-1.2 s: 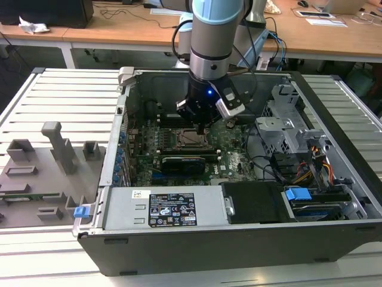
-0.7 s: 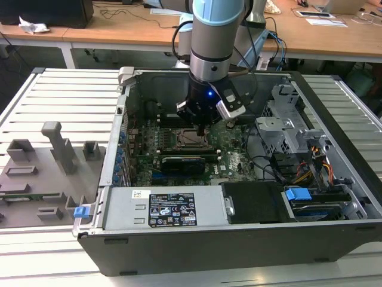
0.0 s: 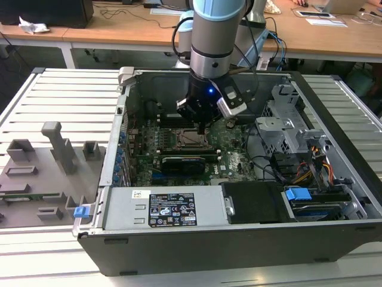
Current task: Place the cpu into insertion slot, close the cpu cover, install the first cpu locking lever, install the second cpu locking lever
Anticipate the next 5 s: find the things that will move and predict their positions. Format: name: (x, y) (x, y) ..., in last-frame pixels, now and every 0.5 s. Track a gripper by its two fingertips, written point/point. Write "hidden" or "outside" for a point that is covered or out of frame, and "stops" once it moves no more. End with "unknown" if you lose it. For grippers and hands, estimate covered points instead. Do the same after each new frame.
metal cpu locking lever: (199, 142) (199, 142) (198, 143) (194, 143) (191, 144) (189, 145) (188, 146) stops
gripper: (201, 134)/(201, 134) (201, 138)/(200, 138) (199, 141)/(198, 141) (193, 143)/(192, 143) (187, 145)/(187, 145) (181, 146)/(181, 146) (181, 149)/(181, 149) (180, 147)/(180, 147) (178, 148)/(178, 148) stops

